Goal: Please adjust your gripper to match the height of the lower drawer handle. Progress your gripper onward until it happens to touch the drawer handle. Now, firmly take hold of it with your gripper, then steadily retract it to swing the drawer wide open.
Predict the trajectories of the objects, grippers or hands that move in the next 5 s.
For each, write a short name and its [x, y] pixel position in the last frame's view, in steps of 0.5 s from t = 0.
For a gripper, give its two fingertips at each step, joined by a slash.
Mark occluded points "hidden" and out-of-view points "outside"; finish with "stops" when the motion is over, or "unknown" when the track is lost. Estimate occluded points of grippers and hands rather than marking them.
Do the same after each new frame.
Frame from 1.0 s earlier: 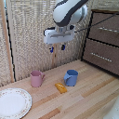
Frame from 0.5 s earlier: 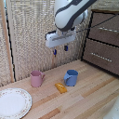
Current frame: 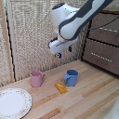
gripper: [69, 51]/[61, 56] [73, 51]/[65, 57] [77, 49]/[69, 57] [82, 47]/[76, 55] [88, 46]/[83, 55] [93, 48]/[88, 57] [96, 51]/[92, 59] [101, 52]/[98, 60] [104, 53]/[101, 62] [105, 57]/[104, 60] [101, 58]/[101, 60]

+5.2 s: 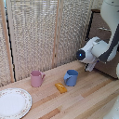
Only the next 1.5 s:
brown fabric drawer with metal handle: [101, 58] [99, 59] [97, 60] [96, 60]
gripper: [99, 59]/[99, 60] [95, 61]/[94, 62] [92, 61]/[92, 62] [91, 62]/[90, 64]

